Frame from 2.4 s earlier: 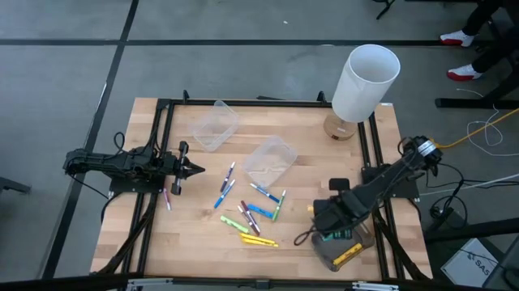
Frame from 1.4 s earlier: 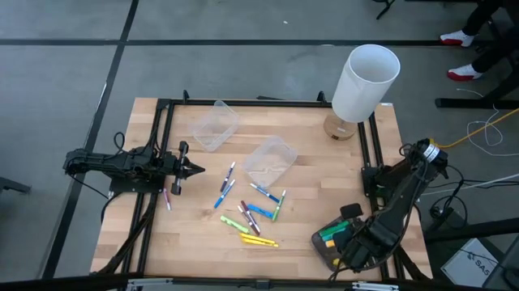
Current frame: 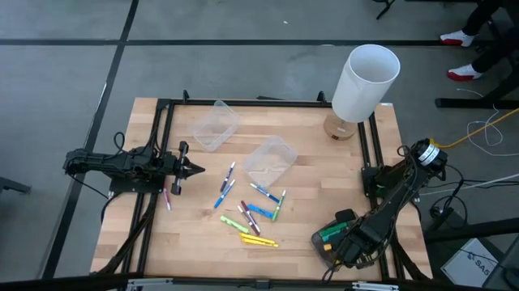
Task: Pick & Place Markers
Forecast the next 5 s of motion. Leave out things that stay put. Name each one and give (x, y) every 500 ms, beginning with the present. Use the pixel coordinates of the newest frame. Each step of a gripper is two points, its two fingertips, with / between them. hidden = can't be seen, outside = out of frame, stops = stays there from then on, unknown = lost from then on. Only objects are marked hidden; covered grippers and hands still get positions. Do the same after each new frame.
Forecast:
robot's right gripper: (350, 246)/(348, 241) (351, 247)/(348, 239) (350, 250)/(347, 242) (335, 253)/(333, 244) (312, 243)/(311, 235) (287, 240)/(287, 232) (277, 240)/(277, 231) (286, 230)/(282, 222) (282, 216)/(278, 210) (280, 213)/(274, 208) (278, 210)/(272, 206)

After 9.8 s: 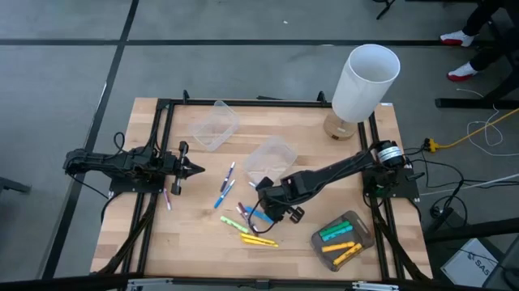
white marker with green cap: hidden hidden (234, 185) (229, 167) (228, 151) (236, 149) (245, 149) (254, 147) (262, 146) stops
robot's right gripper: (272, 205)/(271, 204) (253, 205)/(252, 203) (234, 186)/(234, 184) (225, 165)/(225, 163) (226, 148)/(226, 146) (234, 147)/(234, 145) (257, 144)/(257, 143) stops

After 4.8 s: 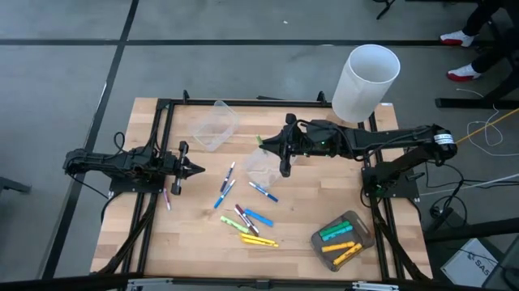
white marker with green cap: (262, 146) (262, 145) (262, 145) (262, 149) (262, 149) (262, 151) (261, 152) (261, 154) (258, 156) (253, 155) (252, 155)
robot's left gripper: (206, 170)/(206, 171) (204, 166)/(204, 166) (193, 155)/(193, 156) (186, 144)/(186, 145) (199, 136)/(197, 145) (222, 132)/(220, 148) (246, 138)/(246, 154) (255, 141)/(255, 157) (255, 141)/(256, 156) (256, 141)/(256, 156) (256, 148)/(256, 153)
robot's right gripper: (261, 144)/(261, 142) (261, 143)/(261, 142) (261, 143)/(261, 142) (260, 147)/(261, 145) (260, 148)/(261, 147) (260, 148)/(260, 146) (260, 149)/(260, 147) (259, 154)/(259, 152) (256, 155)/(257, 153) (251, 155)/(251, 153) (251, 154)/(251, 152)

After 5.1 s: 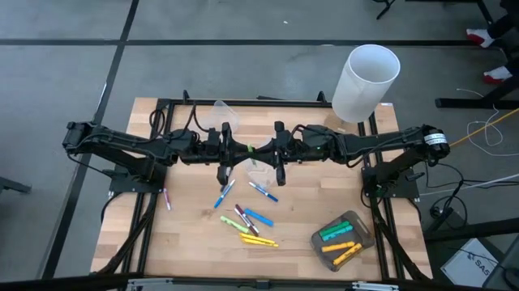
white marker with green cap: (252, 154) (252, 154) (252, 154) (251, 154) (246, 147) (237, 134) hidden hidden (214, 127) (218, 133) (218, 133)
robot's left gripper: (256, 150)/(256, 153) (256, 151)/(256, 153) (256, 151)/(256, 153) (255, 150)/(255, 152) (250, 143)/(250, 145) (242, 126)/(243, 128) (230, 114)/(231, 116) (218, 111)/(219, 112) (218, 115)/(219, 116) (219, 121)/(220, 122) (219, 122)/(221, 124)
robot's right gripper: (251, 155)/(251, 153) (251, 155)/(251, 152) (251, 158)/(251, 151) (253, 160)/(253, 149) (266, 154)/(267, 144) stops

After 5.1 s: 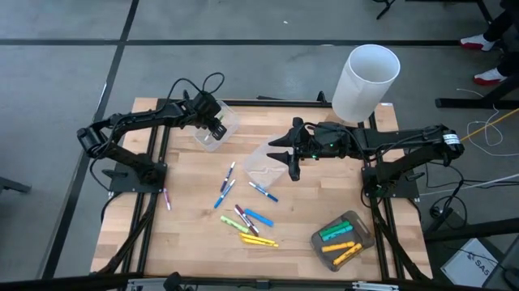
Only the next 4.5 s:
robot's left gripper: (219, 122)/(221, 124) (218, 121)/(221, 124) (221, 121)/(223, 123) (227, 125)/(227, 125) (232, 143)/(232, 143) (231, 166)/(231, 166) (227, 181)/(227, 181) (225, 186)/(225, 186) (224, 188)/(224, 188) (215, 203)/(214, 203)
robot's right gripper: (268, 153)/(270, 143) (268, 153)/(270, 143) (268, 153)/(270, 143) (268, 153)/(270, 143) (271, 165)/(272, 155) (272, 172)/(272, 162) (274, 183)/(273, 173) (275, 203)/(273, 193) (267, 211)/(265, 201) (270, 223)/(269, 213)

